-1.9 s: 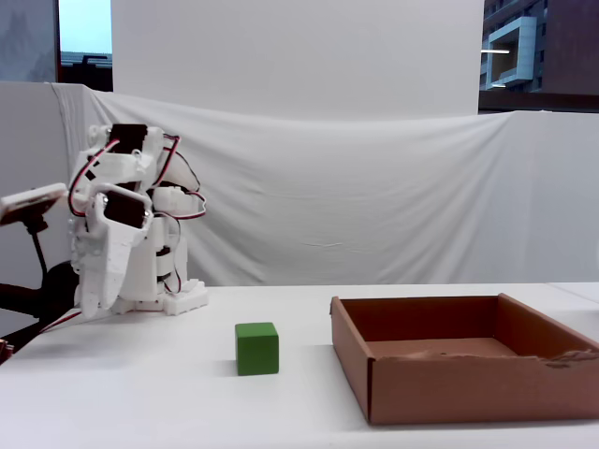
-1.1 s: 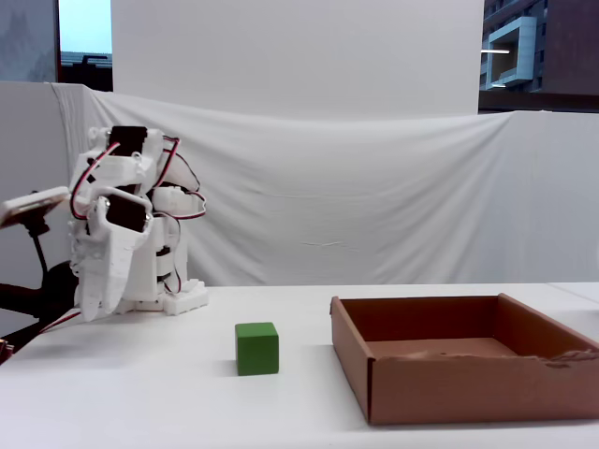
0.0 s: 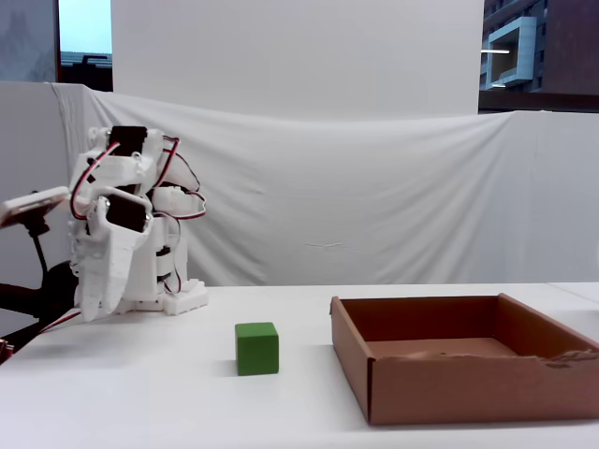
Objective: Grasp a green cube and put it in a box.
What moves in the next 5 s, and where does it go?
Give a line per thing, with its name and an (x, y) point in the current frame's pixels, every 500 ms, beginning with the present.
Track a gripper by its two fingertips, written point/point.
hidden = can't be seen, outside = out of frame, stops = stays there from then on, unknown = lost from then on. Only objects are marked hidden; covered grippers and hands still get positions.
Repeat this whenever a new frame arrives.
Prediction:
white robot gripper: (89, 320)/(108, 312) (89, 320)/(108, 312) (90, 317)/(113, 310) (103, 308)/(145, 299) (137, 311)/(205, 296) (165, 323)/(238, 308) (194, 334)/(270, 320) (212, 340)/(288, 326) (225, 344)/(300, 330) (228, 346)/(298, 336) (229, 349)/(282, 343)

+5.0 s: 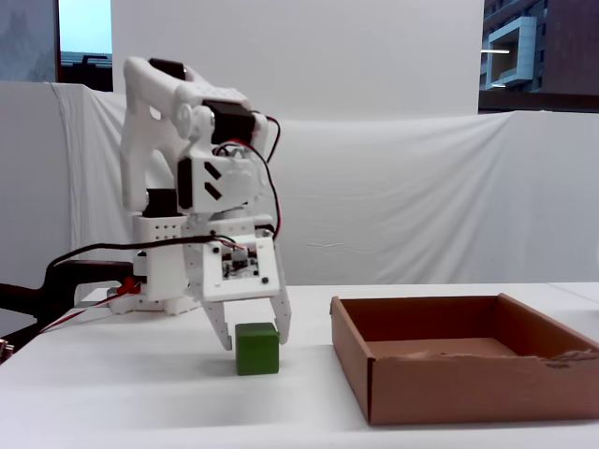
green cube: (256, 349) (253, 349) (248, 349) (248, 349) (252, 349) (253, 348) (255, 337) (287, 322) (327, 308) (366, 293) (382, 299)
white robot gripper: (229, 349)/(282, 343) (229, 350)/(279, 345) (225, 345)/(272, 342) (224, 347)/(276, 343) (228, 352)/(279, 346) (229, 353)/(278, 348) (231, 342)/(279, 337) (264, 328)/(310, 320) (304, 314)/(347, 303) (345, 300)/(384, 285) (360, 306)/(398, 289)

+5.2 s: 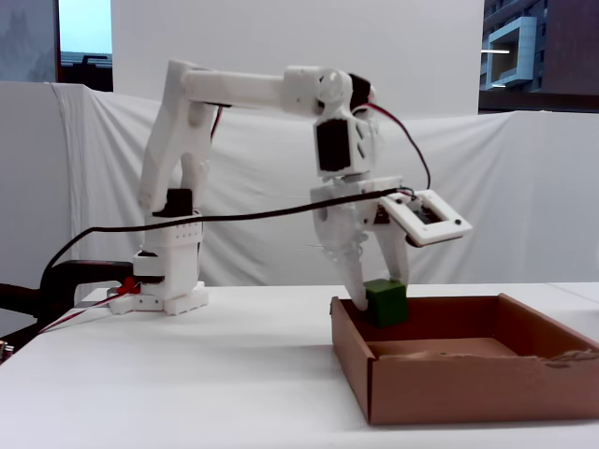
green cube: (385, 303) (386, 322) (386, 335) (384, 335) stops
white robot gripper: (363, 310)/(402, 292) (366, 328)/(404, 310) (340, 332)/(378, 316) (256, 308)/(296, 298) (172, 285)/(215, 279) (118, 288)/(157, 284) (91, 313)/(119, 309) (83, 321)/(109, 316) stops

